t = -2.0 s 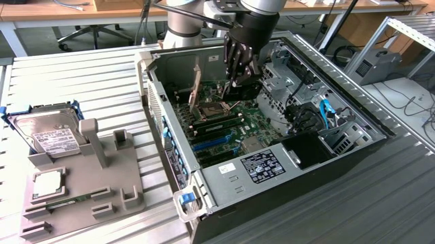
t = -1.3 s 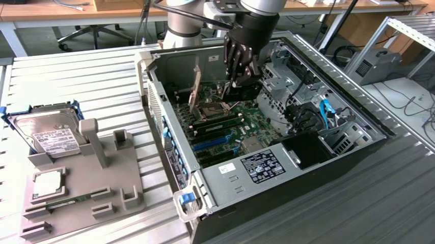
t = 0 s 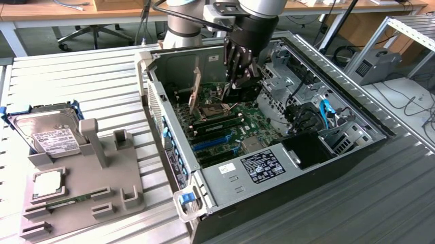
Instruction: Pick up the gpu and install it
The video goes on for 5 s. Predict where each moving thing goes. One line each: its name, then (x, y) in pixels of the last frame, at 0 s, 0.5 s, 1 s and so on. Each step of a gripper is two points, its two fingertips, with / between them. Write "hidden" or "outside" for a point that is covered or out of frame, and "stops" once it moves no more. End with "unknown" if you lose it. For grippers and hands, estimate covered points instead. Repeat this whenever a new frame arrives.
gripper: (229, 88)/(232, 93) (229, 88)/(231, 93) (229, 89)/(231, 94) (228, 90)/(231, 95) (228, 91)/(231, 96) (228, 91)/(231, 96) (228, 91)/(231, 96) (228, 93)/(230, 98) (227, 95)/(230, 101) stops

